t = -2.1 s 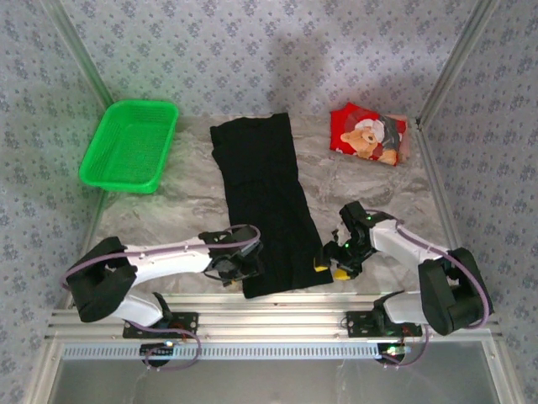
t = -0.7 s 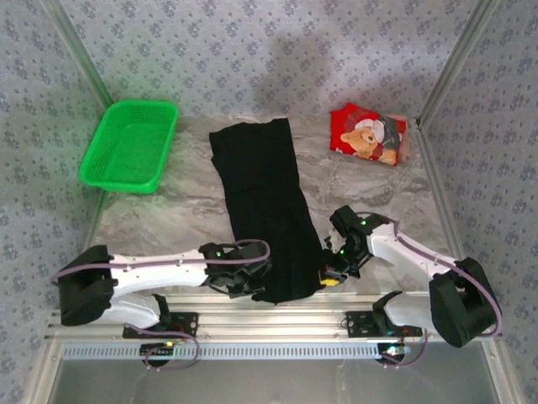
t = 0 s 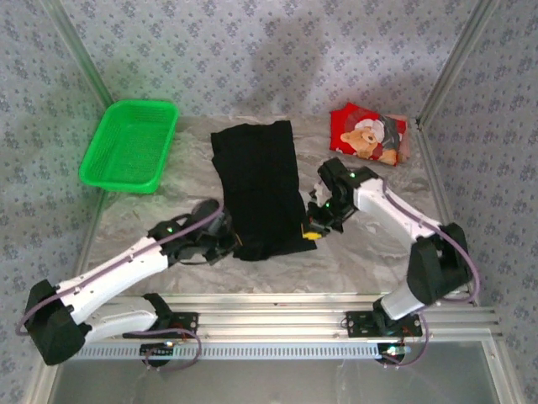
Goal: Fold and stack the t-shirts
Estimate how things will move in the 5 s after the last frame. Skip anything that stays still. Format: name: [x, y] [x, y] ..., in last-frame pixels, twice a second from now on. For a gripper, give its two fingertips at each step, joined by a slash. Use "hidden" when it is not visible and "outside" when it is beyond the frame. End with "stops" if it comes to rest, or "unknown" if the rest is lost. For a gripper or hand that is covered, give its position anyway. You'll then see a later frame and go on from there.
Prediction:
black t-shirt: [261, 190] [258, 183] [257, 179] [257, 177] [256, 176] [256, 175] [256, 175] [254, 174] stops
robot's left gripper: [227, 237]/[227, 237] [211, 213]/[211, 213] [213, 199]/[213, 199] [216, 189]/[216, 189] [210, 189]/[217, 186] [197, 181]/[212, 171] [227, 201]/[228, 200] [219, 174]/[226, 169] [192, 129]/[213, 116] [201, 232]/[218, 217] [210, 226]/[223, 213]
robot's right gripper: [310, 237]/[311, 238] [298, 199]/[299, 199] [297, 189]/[298, 189] [299, 182]/[300, 182] [292, 176]/[296, 177] [307, 173]/[317, 177] [285, 199]/[286, 199] [278, 168]/[280, 170] [293, 137]/[306, 145] [299, 210]/[312, 219] [289, 203]/[300, 211]

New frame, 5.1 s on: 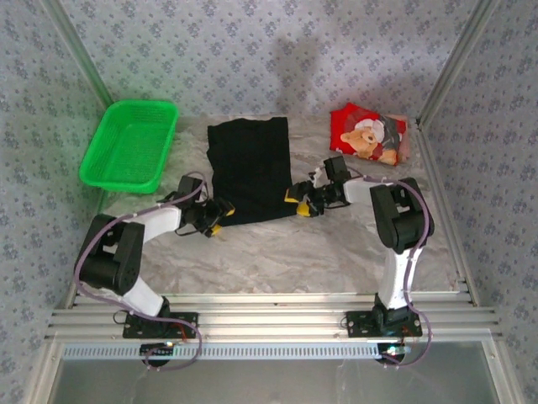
black t-shirt: [251, 171] [255, 175] [260, 189] [265, 207] [263, 193] [265, 190] [266, 186] stops
robot's left gripper: [210, 224]/[223, 211] [214, 219]/[214, 219] [218, 251]/[218, 251] [211, 236]/[211, 236] [207, 197]/[207, 197] [217, 169]/[217, 169] [218, 165]/[224, 160] [212, 129]/[227, 119] [245, 163]/[256, 158] [239, 156]/[248, 150] [217, 122]/[233, 113]
robot's right gripper: [288, 203]/[298, 210] [290, 210]/[291, 210] [305, 251]/[305, 252] [304, 242]/[304, 243] [300, 197]/[300, 198] [303, 177]/[304, 177] [305, 165]/[310, 171] [317, 143]/[329, 152] [302, 180]/[314, 185] [294, 158]/[299, 164] [304, 162]/[318, 169]

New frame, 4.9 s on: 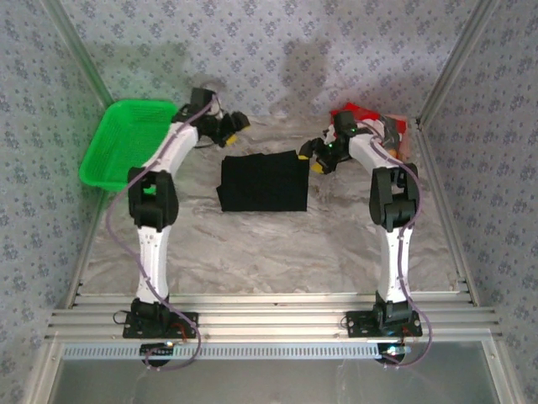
black t-shirt: [264, 183] [264, 183] [264, 183] [268, 180] [305, 152] [340, 128] [358, 122] [373, 127] [373, 125] [372, 123] [385, 125]
folded red teddy bear t-shirt: [367, 135] [367, 135] [367, 135] [367, 135] [367, 135] [367, 135] [370, 135] [380, 136] [387, 137] stops
robot's left gripper: [226, 135]/[240, 125] [201, 156]/[218, 146] [166, 166]/[185, 154] [151, 176]/[169, 162] [158, 189]/[178, 178] [180, 190]/[211, 194] [180, 174]/[215, 181] [178, 170]/[214, 178] [164, 171]/[202, 177] [155, 172]/[194, 176] [161, 171]/[199, 176]
robot's right gripper: [303, 161]/[316, 169] [291, 182]/[309, 183] [296, 187]/[314, 182] [301, 180]/[302, 179] [333, 138]/[334, 138] [371, 119]/[372, 119] [390, 119]/[391, 119] [412, 134]/[412, 134] [399, 120]/[400, 120] [399, 112]/[399, 112] [424, 115]/[426, 123]

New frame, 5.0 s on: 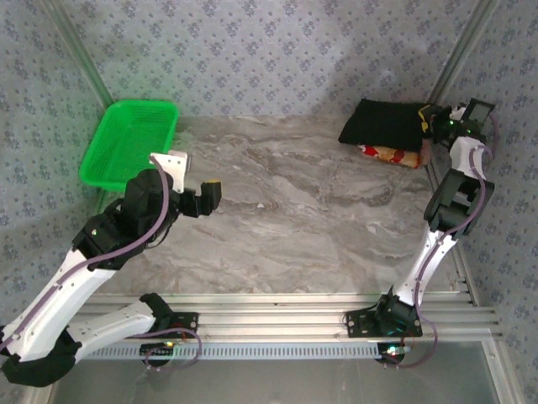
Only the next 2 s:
black t-shirt: [385, 125] [378, 136] stops
robot's left gripper: [161, 171]/[199, 176] [162, 173]/[201, 178] [159, 167]/[199, 169] [134, 223]/[166, 213] [135, 212]/[165, 205]
robot's right gripper: [424, 115]/[426, 122] [412, 135]/[416, 149] [393, 170]/[403, 188] [369, 212]/[399, 218] [368, 202]/[397, 204]

